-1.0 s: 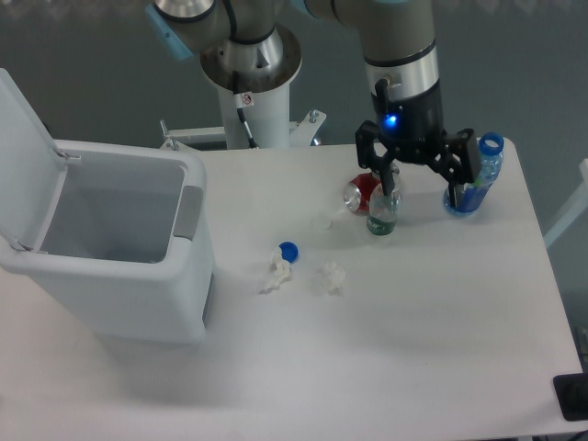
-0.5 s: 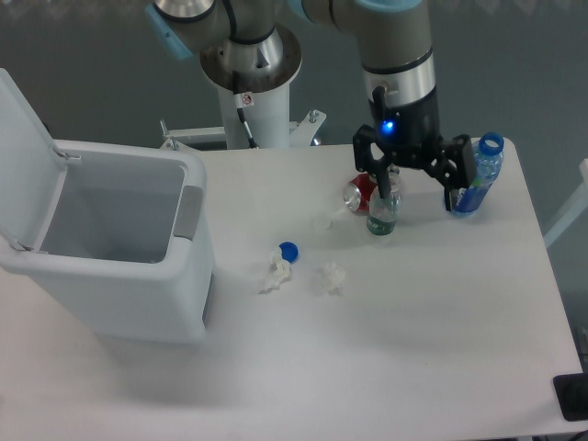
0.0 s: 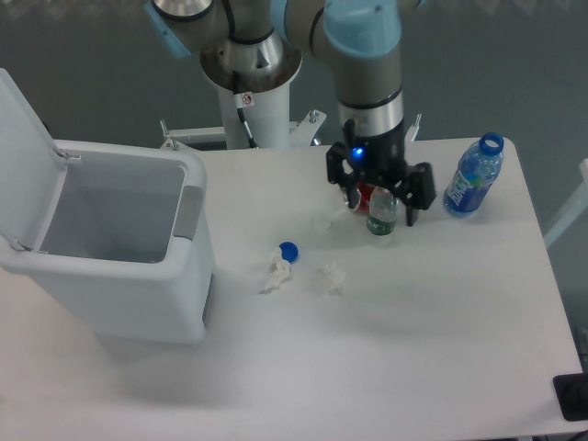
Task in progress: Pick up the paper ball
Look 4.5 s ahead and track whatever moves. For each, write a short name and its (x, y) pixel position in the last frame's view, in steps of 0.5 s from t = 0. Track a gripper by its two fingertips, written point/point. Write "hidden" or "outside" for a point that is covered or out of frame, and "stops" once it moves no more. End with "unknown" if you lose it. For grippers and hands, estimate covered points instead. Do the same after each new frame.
crumpled white paper ball: (277, 273) (277, 273) (277, 273) (277, 273) (277, 273) (277, 273) (277, 273) (284, 272) (308, 270) (331, 267)
gripper: (411, 220)/(357, 204) (356, 257)/(309, 237) (329, 274)/(285, 251) (317, 275)/(277, 251) (300, 273)/(262, 247) (296, 268)/(260, 241) (289, 260)/(271, 247) (281, 255)/(281, 255) (289, 256)/(289, 256) (323, 254)/(323, 254)

